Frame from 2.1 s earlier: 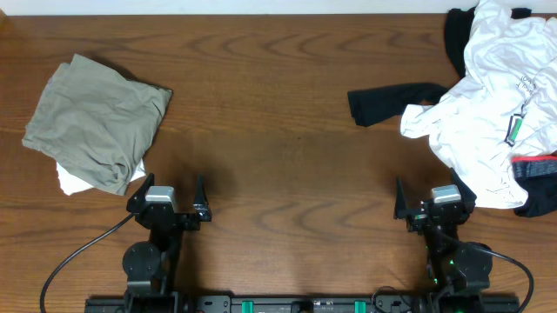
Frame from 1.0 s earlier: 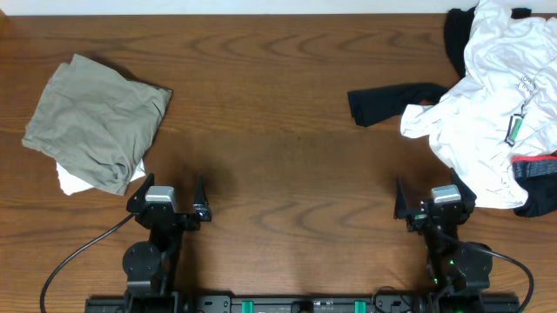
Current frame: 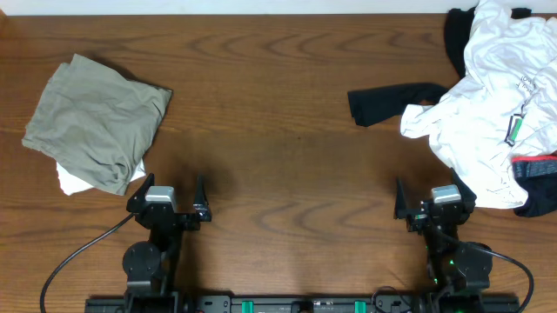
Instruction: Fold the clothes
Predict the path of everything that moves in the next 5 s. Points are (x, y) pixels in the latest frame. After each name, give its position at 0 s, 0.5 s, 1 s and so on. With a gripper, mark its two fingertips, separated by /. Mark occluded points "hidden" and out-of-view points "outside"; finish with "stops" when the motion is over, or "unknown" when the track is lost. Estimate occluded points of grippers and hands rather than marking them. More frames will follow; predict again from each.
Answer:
white printed T-shirt: (498, 108) (498, 108) (498, 108) (498, 108) (498, 108) (498, 108) (460, 94) (422, 80) (339, 158) (335, 155) (335, 155)
robot's left gripper: (155, 175)/(201, 177) (155, 175)/(201, 177) (164, 187)/(207, 187) (158, 184)/(205, 180) stops
robot's right gripper: (399, 178)/(448, 170) (399, 177)/(449, 169) (411, 179)/(463, 176) (407, 156)/(457, 153) (447, 159)/(493, 173) (447, 180)/(470, 186) (460, 151)/(460, 151) (357, 90)/(357, 90) (323, 82)/(340, 75) (426, 98)/(447, 104) (403, 133)/(427, 141)

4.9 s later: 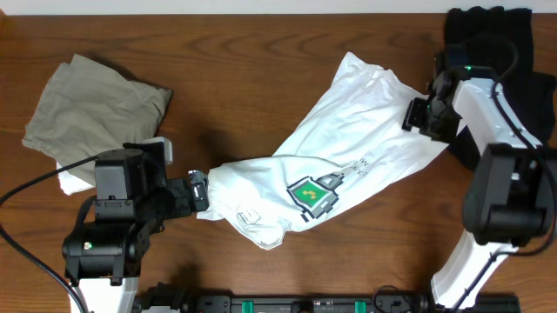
white printed T-shirt: (335, 155) (332, 155) (323, 160) (314, 164) (309, 166) (309, 166) (309, 166) (322, 166) stops
black long-sleeved garment: (486, 91) (486, 91) (486, 91) (486, 91) (486, 91) (486, 91) (487, 91) (506, 94) (505, 101) stops
robot's left gripper: (162, 183)/(207, 178) (162, 183)/(207, 178) (162, 183)/(207, 178) (162, 183)/(207, 178) (162, 183)/(207, 178) (162, 183)/(207, 178) (162, 183)/(207, 178) (162, 183)/(207, 178) (162, 183)/(207, 178) (162, 185)/(207, 179) (190, 193)/(230, 185)
robot's right gripper: (406, 131)/(430, 139) (403, 134)/(404, 134) (352, 99)/(363, 96) (398, 92)/(431, 87) (415, 109)/(449, 104) (415, 117)/(444, 113) (432, 116)/(432, 116) outside (536, 99)/outside (437, 114)/(458, 119) (415, 122)/(432, 124)

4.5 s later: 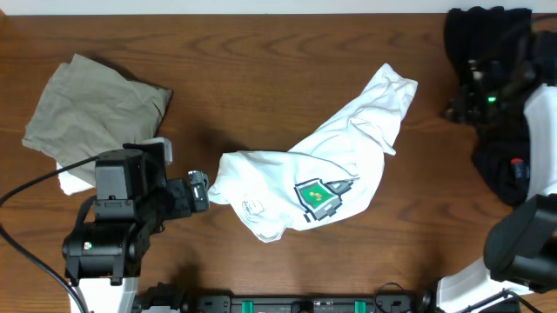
white printed T-shirt: (322, 166) (322, 166) (322, 166) (322, 166) (314, 148) (292, 102) (285, 97) stops
robot's left gripper: (162, 185)/(207, 179) (190, 193)/(230, 185) (198, 173)/(233, 164) (222, 171)/(240, 166) (234, 143)/(235, 143) (186, 63)/(219, 58) (191, 115)/(226, 109) (192, 136)/(228, 130) stops
robot's right gripper: (437, 114)/(458, 119) (415, 122)/(432, 124) (414, 123)/(431, 124) (414, 122)/(432, 124) (415, 122)/(432, 124) (416, 122)/(433, 123) (410, 122)/(429, 122) (364, 138)/(385, 133) (330, 155)/(350, 150) (323, 152)/(344, 148) (325, 146)/(345, 142)

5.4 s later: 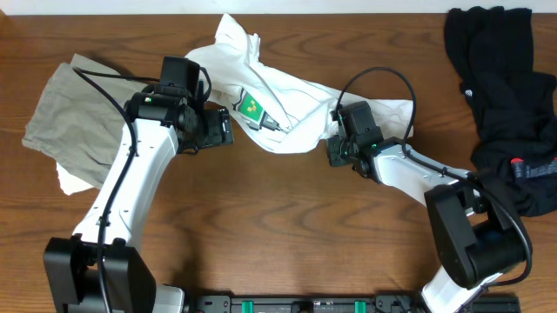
white printed T-shirt: (285, 97) (286, 97) (315, 82) (309, 86) (309, 86) (309, 88) (309, 88) (309, 88) (305, 93) (312, 107) (313, 115)
robot's left gripper: (192, 139)/(228, 132) (193, 141)/(229, 135) (216, 144)/(250, 137) (259, 140)/(294, 145) (300, 144)/(331, 159) (304, 132)/(333, 143) (298, 119)/(329, 121) (305, 125)/(319, 125) (293, 143)/(294, 143) (194, 90)/(195, 89) (215, 118)/(216, 118)
robot's right gripper: (335, 145)/(337, 145) (364, 110)/(364, 110) (435, 67)/(435, 67) (434, 63)/(434, 63) (433, 63)/(433, 63) (431, 69)/(431, 69) (431, 70)/(431, 70) (431, 70)/(431, 70) (433, 69)/(433, 69) (446, 70)/(446, 70) (448, 74)/(448, 74)

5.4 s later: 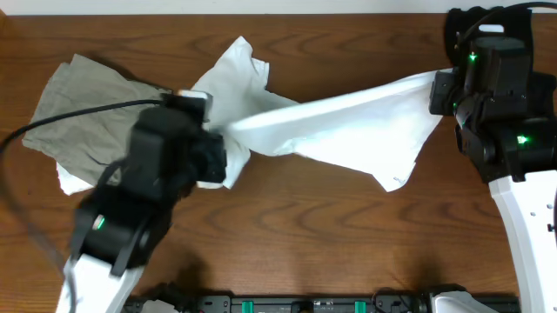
white printed T-shirt: (313, 122) (320, 124) (320, 128) (318, 127) (316, 127) (315, 127) (316, 128) (319, 131) (326, 133) (318, 145) (317, 149)
robot's left gripper: (214, 129)/(215, 129) (240, 85)/(241, 85) (222, 110)/(238, 112) (250, 133)/(269, 139) (257, 165)/(274, 175) (256, 159)/(272, 168) (262, 165)/(265, 167) (236, 145)/(237, 146) (153, 128)/(155, 128) (171, 167)/(172, 167) (180, 185)/(191, 183)
robot's right gripper: (455, 75)/(455, 75) (458, 82)/(458, 82) (456, 85)/(456, 85) (460, 86)/(460, 86) (460, 88)/(460, 88) (460, 88)/(460, 88) (460, 87)/(460, 87) (465, 88)/(465, 88) (483, 94)/(483, 94) stops

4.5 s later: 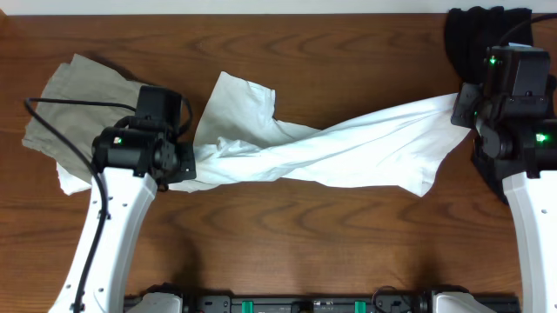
white printed T-shirt: (318, 145) (317, 149) (316, 153) (315, 156) (315, 156) (315, 156) (317, 151) (325, 144) (320, 173) (325, 150) (335, 78)
robot's left gripper: (171, 167)/(172, 167) (180, 185)/(191, 183) (219, 166)/(238, 167) (254, 192)/(270, 201) (258, 189)/(273, 200) (266, 194)/(267, 194) (258, 164)/(259, 165) (191, 120)/(192, 120) (109, 120)/(111, 120) (208, 29)/(210, 30) outside
robot's right gripper: (482, 97)/(482, 97) (482, 97)/(482, 97) (482, 97)/(482, 97) (482, 97)/(482, 97) (482, 97)/(482, 97) (482, 97)/(482, 97) (482, 97)/(482, 97) (512, 111)/(512, 111) outside (478, 59)/(478, 59) (527, 9)/(530, 10)

